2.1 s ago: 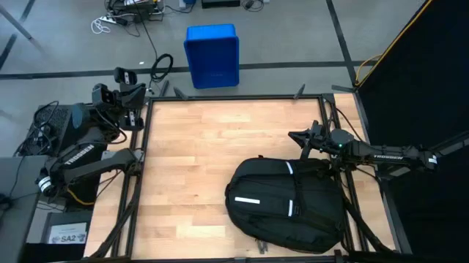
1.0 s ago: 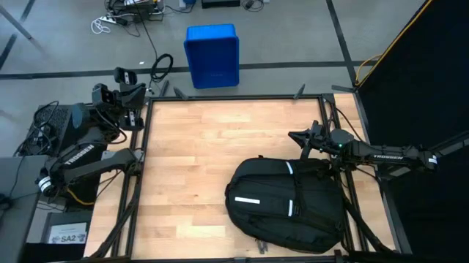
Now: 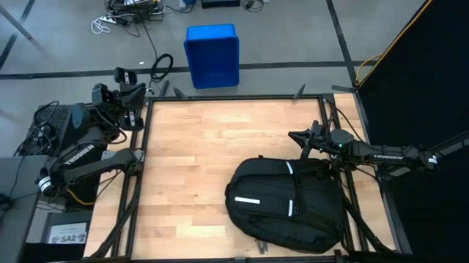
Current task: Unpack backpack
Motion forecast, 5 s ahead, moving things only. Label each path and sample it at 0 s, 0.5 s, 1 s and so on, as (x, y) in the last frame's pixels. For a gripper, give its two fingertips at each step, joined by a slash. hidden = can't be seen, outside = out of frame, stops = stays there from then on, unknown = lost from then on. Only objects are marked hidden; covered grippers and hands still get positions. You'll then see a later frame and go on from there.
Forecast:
robot's left gripper: (147, 85)/(147, 85) (147, 85)/(147, 85) (147, 85)/(147, 85) (147, 85)/(147, 85) (147, 85)/(147, 85) (147, 85)/(147, 85) (147, 85)/(147, 85) (147, 85)/(147, 85) (147, 85)/(147, 85) (158, 88)/(158, 88) (200, 106)/(200, 106)

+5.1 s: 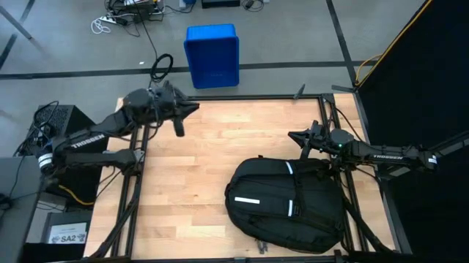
black backpack: (287, 204) (287, 204) (287, 204) (287, 204) (287, 204) (287, 204) (288, 201) (288, 199) (278, 191) (259, 172) (252, 159)
robot's left gripper: (201, 106)/(201, 106) (216, 131)/(216, 131) (228, 162)/(228, 163) (238, 169)/(238, 169) (236, 173)/(234, 180) (240, 189)/(234, 206) (247, 195)/(241, 211) (246, 183)/(241, 199) (238, 181)/(237, 184) (209, 160)/(209, 160) (211, 158)/(211, 158)

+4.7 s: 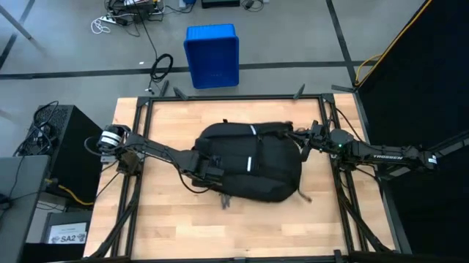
black backpack: (250, 161) (254, 157) (259, 156) (265, 156) (270, 157) (270, 156) (269, 153) (265, 149) (262, 146) (256, 141) (254, 140)
robot's left gripper: (207, 157)/(207, 157) (213, 159)/(213, 159) (218, 160)/(218, 160) (228, 161)/(228, 161) (231, 161)/(231, 161) (228, 158)/(228, 159) (227, 148)/(227, 148) (228, 136)/(228, 136) (226, 137)/(226, 137) (227, 152)/(227, 152) (222, 147)/(222, 150)
robot's right gripper: (288, 133)/(288, 133) (289, 131)/(289, 131) (291, 125)/(291, 125) (296, 141)/(296, 140) (262, 163)/(262, 163) (251, 192)/(251, 191) (247, 186)/(247, 184) (242, 179)/(244, 170) (245, 170)/(248, 159) (250, 162)/(252, 157) (251, 158)/(251, 158)

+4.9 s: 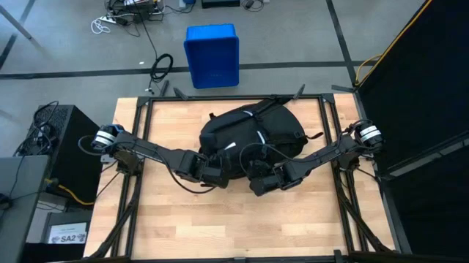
robot's left gripper: (223, 149)/(223, 150) (228, 153)/(228, 162) (234, 167)/(234, 176) (235, 156)/(235, 165) (232, 153)/(232, 159) (231, 158)/(231, 158) (233, 157)/(233, 157) (238, 142)/(238, 143) (233, 138)/(233, 138) (231, 142)/(231, 142) (228, 141)/(228, 141)
robot's right gripper: (251, 158)/(251, 158) (252, 158)/(252, 158) (251, 156)/(251, 156) (250, 157)/(250, 157) (250, 158)/(250, 158) (250, 160)/(251, 158) (258, 172)/(263, 165) (258, 185)/(261, 176) (263, 178)/(268, 172) (260, 155)/(264, 151) (259, 154)/(259, 154)

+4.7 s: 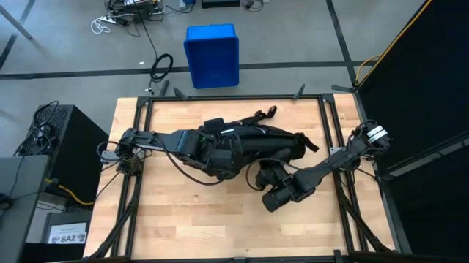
black backpack: (254, 145) (254, 143) (254, 140) (256, 133) (261, 126) (247, 126) (244, 126) (240, 126) (237, 134) (232, 153) (234, 155)
robot's left gripper: (231, 143)/(231, 143) (225, 139)/(225, 139) (224, 127)/(224, 127) (226, 119)/(226, 119) (232, 112)/(232, 112) (215, 112)/(215, 112) (205, 116)/(205, 116) (206, 115)/(206, 115) (204, 120)/(204, 120) (202, 131)/(202, 131) (202, 147)/(202, 147)
robot's right gripper: (257, 152)/(260, 148) (262, 155)/(262, 155) (267, 144)/(267, 144) (277, 130)/(277, 130) (276, 146)/(276, 146) (275, 155)/(275, 155) (267, 143)/(274, 133) (262, 138)/(265, 131) (259, 155)/(259, 155) (261, 140)/(261, 140) (259, 130)/(259, 130)

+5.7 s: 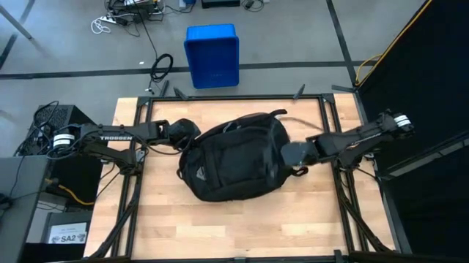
black backpack: (236, 158) (236, 155) (236, 153) (238, 155) (241, 159) (244, 159) (246, 157) (248, 156) (250, 159) (252, 162) (246, 164)
robot's left gripper: (202, 145)/(202, 145) (202, 144)/(202, 144) (208, 164)/(208, 165) (215, 174)/(215, 182) (213, 180)/(212, 189) (219, 173)/(219, 183) (218, 167)/(217, 183) (213, 156)/(214, 174) (214, 142)/(217, 161) (224, 162)/(225, 180) (232, 163)/(231, 182)
robot's right gripper: (250, 171)/(249, 160) (257, 192)/(256, 187) (267, 154)/(267, 153) (270, 139)/(270, 138) (279, 139)/(280, 138) (267, 158)/(267, 157) (267, 155)/(268, 155) (270, 162)/(270, 162) (278, 179)/(278, 179) (290, 154)/(290, 154) (260, 137)/(260, 137)

